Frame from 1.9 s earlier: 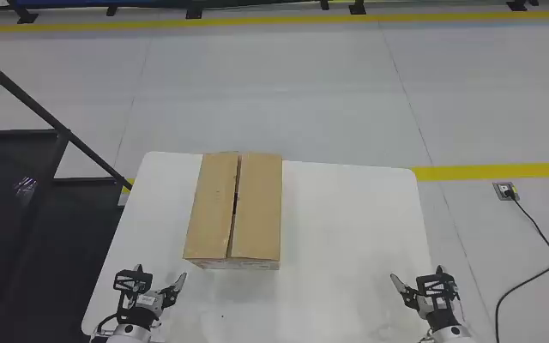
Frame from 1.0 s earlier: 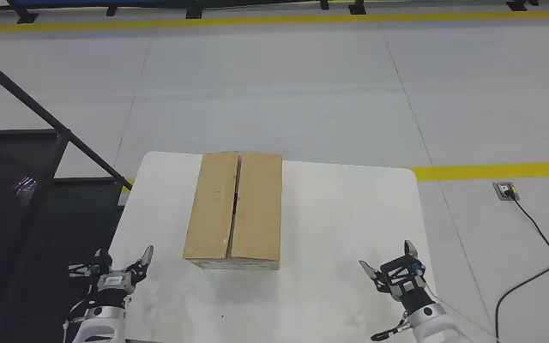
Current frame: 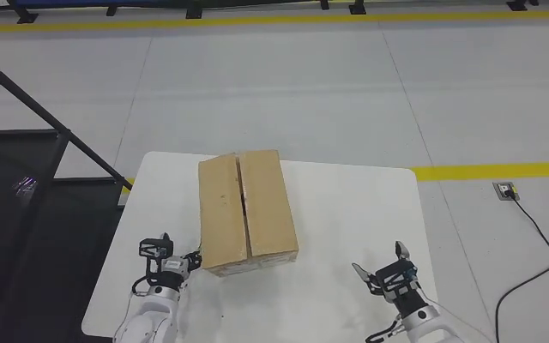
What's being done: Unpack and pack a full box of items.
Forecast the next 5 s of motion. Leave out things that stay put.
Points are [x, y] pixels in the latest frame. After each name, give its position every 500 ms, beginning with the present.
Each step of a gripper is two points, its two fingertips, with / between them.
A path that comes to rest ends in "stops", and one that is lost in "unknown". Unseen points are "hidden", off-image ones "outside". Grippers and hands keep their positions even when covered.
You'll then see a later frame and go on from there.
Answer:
brown cardboard box: [246, 214] [250, 214] [252, 214] [254, 214] [257, 213] [260, 211] [262, 211] [262, 211] [261, 212] [261, 213] [261, 220]
robot's left gripper: [163, 235]/[211, 240] [156, 241]/[206, 244] [174, 243]/[222, 253] [187, 244]/[233, 259] [191, 244]/[237, 261] [214, 242]/[258, 266] [209, 241]/[253, 264] [167, 236]/[214, 247] [158, 237]/[206, 245] [136, 232]/[185, 234] [115, 230]/[166, 227]
robot's right gripper: [350, 267]/[399, 242] [346, 269]/[395, 243] [320, 283]/[362, 246] [296, 280]/[336, 239] [281, 298]/[308, 247] [284, 283]/[309, 246] [293, 267]/[310, 243] [289, 253]/[297, 241] [268, 255]/[286, 240] [270, 244]/[273, 242] [273, 259]/[273, 259]

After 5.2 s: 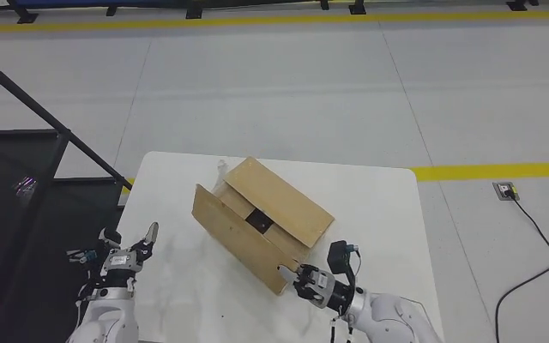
brown cardboard box: [262, 226] [264, 231] [266, 232] [267, 232] [268, 232] [272, 235] [274, 237] stops
robot's left gripper: [107, 230]/[159, 224] [127, 222]/[177, 221] [134, 219]/[183, 218] [134, 211]/[183, 210] [166, 204]/[211, 216] [167, 217]/[212, 233] [163, 225]/[207, 242] [160, 221]/[204, 233] [166, 221]/[209, 236] [172, 224]/[214, 241] [182, 227]/[222, 248]
robot's right gripper: [277, 267]/[277, 266] [284, 285]/[291, 268] [295, 311]/[314, 262] [303, 331]/[324, 268] [328, 319]/[343, 273] [314, 327]/[334, 272] [312, 338]/[333, 274] outside/[325, 283] [296, 307]/[340, 271] [301, 290]/[347, 261] [307, 288]/[355, 260]

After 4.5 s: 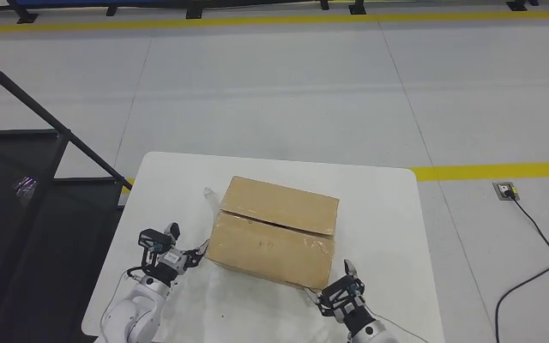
robot's left gripper: [172, 224]/[214, 241] [182, 227]/[222, 248] [167, 215]/[213, 227] [180, 201]/[225, 209] [156, 207]/[203, 210] [149, 221]/[196, 227] [146, 228]/[192, 238] [142, 225]/[187, 236] [142, 231]/[186, 245] stops
robot's right gripper: [301, 290]/[347, 261] [307, 288]/[355, 260] [306, 313]/[351, 269] [308, 320]/[353, 275] [302, 315]/[346, 268] [294, 310]/[336, 262] [300, 303]/[341, 258] [298, 304]/[336, 258] [321, 281]/[349, 246] [327, 265]/[341, 236] [342, 282]/[334, 241]

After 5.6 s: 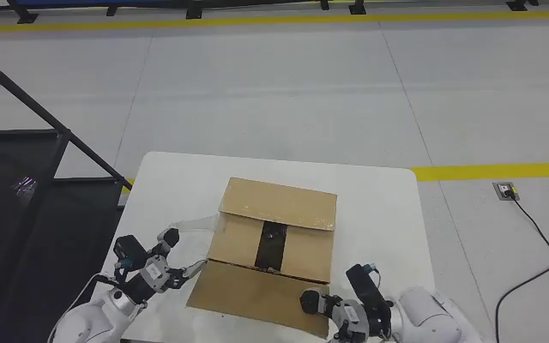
brown cardboard box: [271, 249] [271, 250] [271, 250] [271, 250] [272, 250] [277, 244] [285, 236] stops
robot's left gripper: [172, 228]/[207, 265] [187, 243]/[217, 288] [186, 244]/[217, 286] [192, 244]/[223, 288] [200, 245]/[231, 291] [213, 249]/[241, 299] [220, 251]/[246, 303] [218, 254]/[245, 306] [215, 251]/[243, 303] [166, 228]/[209, 261] [168, 231]/[210, 267]
robot's right gripper: outside/[301, 297] [344, 308]/[312, 261] [342, 295]/[311, 256] [322, 227]/[306, 243] [324, 211]/[308, 228] [331, 172]/[320, 191] [320, 146]/[321, 166] [308, 140]/[321, 164] [315, 138]/[317, 158] [270, 199]/[279, 214] [254, 200]/[271, 218]

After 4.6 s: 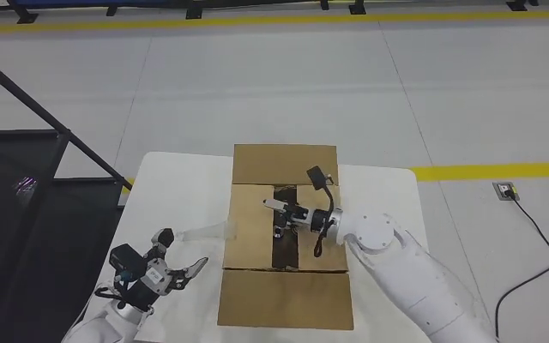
brown cardboard box: [286, 236] [286, 236] [286, 236] [280, 233] [274, 232] stops
robot's left gripper: [166, 228]/[208, 262] [171, 232]/[213, 269] [194, 236]/[234, 277] [182, 223]/[227, 247] [145, 223]/[193, 233] [136, 230]/[183, 237] [116, 216]/[167, 224] [176, 198]/[220, 234] [248, 209]/[288, 245] [269, 222]/[303, 244] [286, 233]/[315, 246]
robot's right gripper: [265, 200]/[279, 216] [256, 196]/[269, 216] [242, 192]/[247, 211] [222, 201]/[224, 210] [230, 211]/[229, 213] [254, 236]/[244, 218] [259, 235]/[255, 215] [307, 270]/[299, 227] [345, 303]/[331, 250] [362, 292]/[343, 237] [381, 300]/[361, 243]

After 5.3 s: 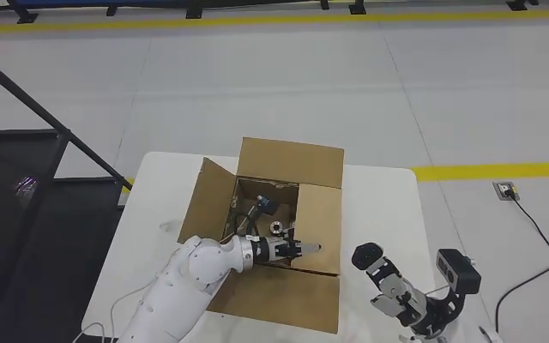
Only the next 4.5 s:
robot's left gripper: [296, 236]/[320, 247] [304, 227]/[322, 239] [335, 222]/[361, 239] [351, 232]/[386, 252] [354, 238]/[392, 262] [335, 203]/[372, 230] [204, 184]/[229, 199] [169, 213]/[184, 219] stops
robot's right gripper: [377, 305]/[358, 246] [398, 315]/[377, 243] [466, 321]/[434, 247] [500, 319]/[460, 259] [499, 313]/[457, 260] [456, 305]/[439, 242] [279, 271]/[315, 216] [266, 242]/[304, 211] [278, 238]/[310, 218] [290, 228]/[298, 223]

